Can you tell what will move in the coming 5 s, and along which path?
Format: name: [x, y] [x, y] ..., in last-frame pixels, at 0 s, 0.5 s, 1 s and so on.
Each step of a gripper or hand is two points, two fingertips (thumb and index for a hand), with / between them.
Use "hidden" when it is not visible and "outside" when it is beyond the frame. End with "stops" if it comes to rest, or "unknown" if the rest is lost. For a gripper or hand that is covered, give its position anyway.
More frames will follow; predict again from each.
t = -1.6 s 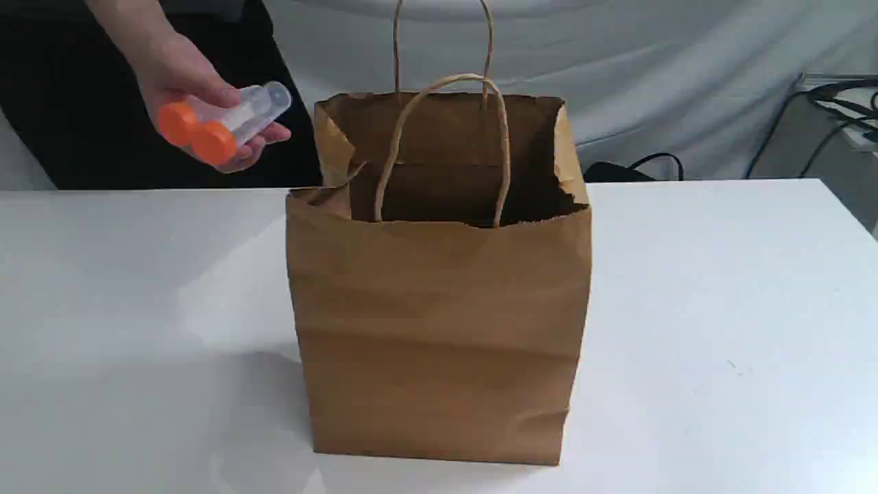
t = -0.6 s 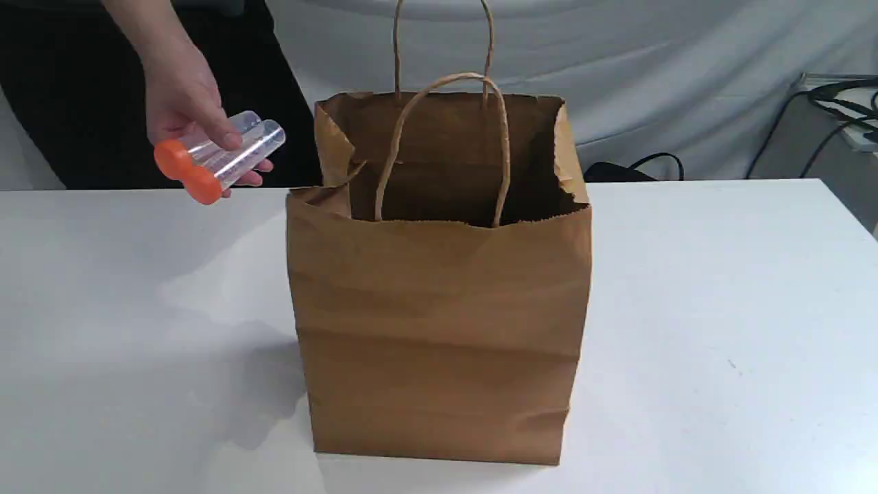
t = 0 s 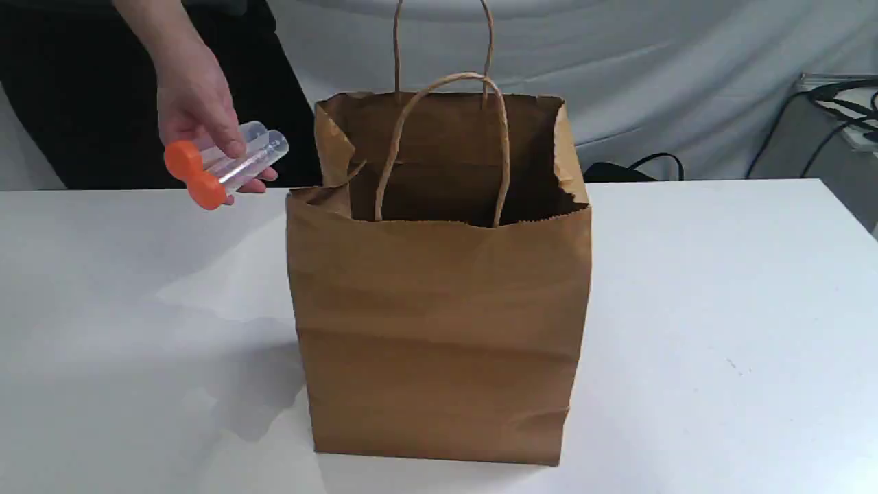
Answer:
clear tube with orange cap: [239, 170] [231, 175] [225, 178] [224, 176] [216, 177] [211, 181] [207, 186] [212, 190] [219, 192] [230, 184] [260, 161]
clear tube with orange cap: [214, 150] [207, 155] [202, 159] [201, 156] [194, 157] [189, 161] [185, 165] [190, 170] [197, 172] [207, 167] [232, 146]
human hand: [239, 151]/[276, 176] [232, 157]/[268, 180] [226, 161]/[262, 183] [225, 159]/[261, 180] [217, 161]/[253, 181] [213, 165]/[250, 185] [208, 169]/[247, 189] [214, 177]/[251, 192] [222, 179]/[256, 193] [233, 170]/[266, 187] [259, 145]/[291, 165]
robot's left gripper: outside outside outside outside outside outside outside outside [233, 50]/[245, 52] [329, 72]/[362, 90] [351, 99]/[383, 115]
robot's right gripper: outside outside [594, 35]/[594, 35] [479, 118]/[513, 97] [463, 128]/[504, 106] [467, 151]/[469, 150] [467, 150]/[468, 150] [467, 151]/[468, 151] [471, 154]/[471, 154] stops

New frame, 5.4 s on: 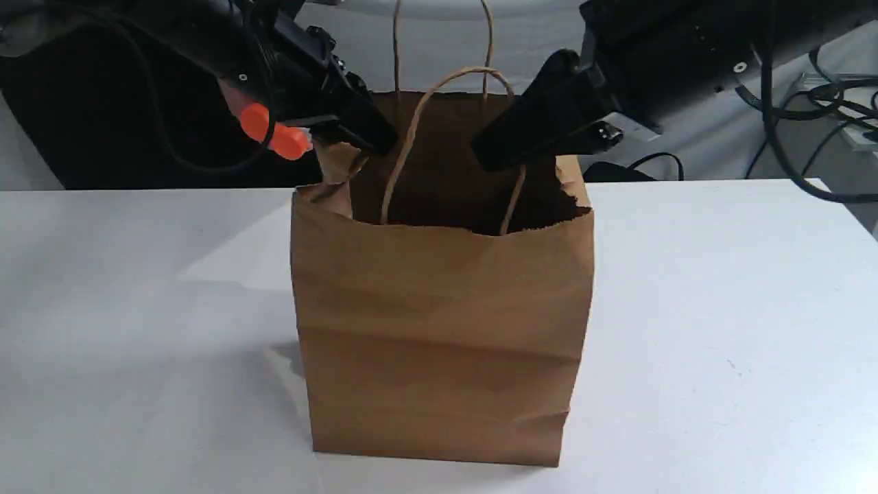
brown paper bag: [442, 273] [452, 246] [476, 235] [483, 233] [460, 245] [450, 236] [445, 234] [457, 277] [460, 296] [461, 294] [475, 290]
clear tube with orange cap: [310, 125] [322, 110] hidden [418, 16] hidden hidden hidden hidden hidden hidden hidden
clear tube with orange cap: [279, 110] [295, 96] hidden [398, 22] hidden hidden hidden hidden hidden hidden hidden
human hand: [296, 110]/[325, 134] outside outside [368, 27]/[391, 41] outside [148, 125]/[126, 119] [142, 115]/[123, 108] [70, 81]/[55, 86] outside outside outside
robot's left gripper: [381, 142]/[399, 151] [380, 132]/[381, 132] [353, 146]/[353, 146] [356, 160]/[356, 160] [352, 154]/[353, 154] [351, 110]/[351, 110] [388, 107]/[388, 107] [373, 119]/[399, 124] [366, 126]/[411, 131] [357, 98]/[403, 103] [329, 113]/[376, 123]
robot's right gripper: [475, 158]/[475, 158] [463, 102]/[464, 102] outside outside outside [471, 34]/[471, 34] [482, 142]/[482, 142] [485, 141]/[485, 141] [485, 141]/[485, 141] [486, 140]/[486, 140] [476, 154]/[502, 143]

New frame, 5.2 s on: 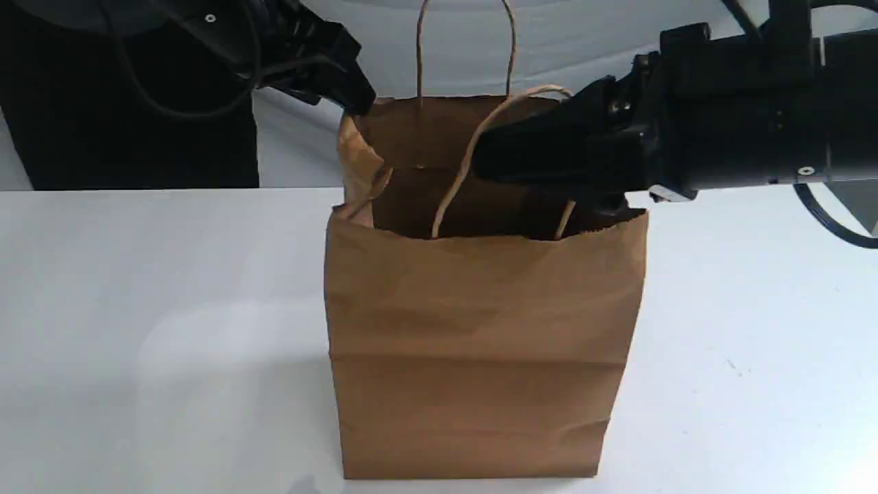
robot's left gripper: [323, 98]/[371, 108] [285, 52]/[336, 68] [274, 46]/[315, 60] outside [189, 126]/[189, 126] outside outside outside outside outside outside
robot's right gripper: [464, 160]/[513, 140] [477, 204]/[525, 174] [566, 219]/[616, 167] [735, 125]/[735, 125] outside outside outside outside outside outside outside

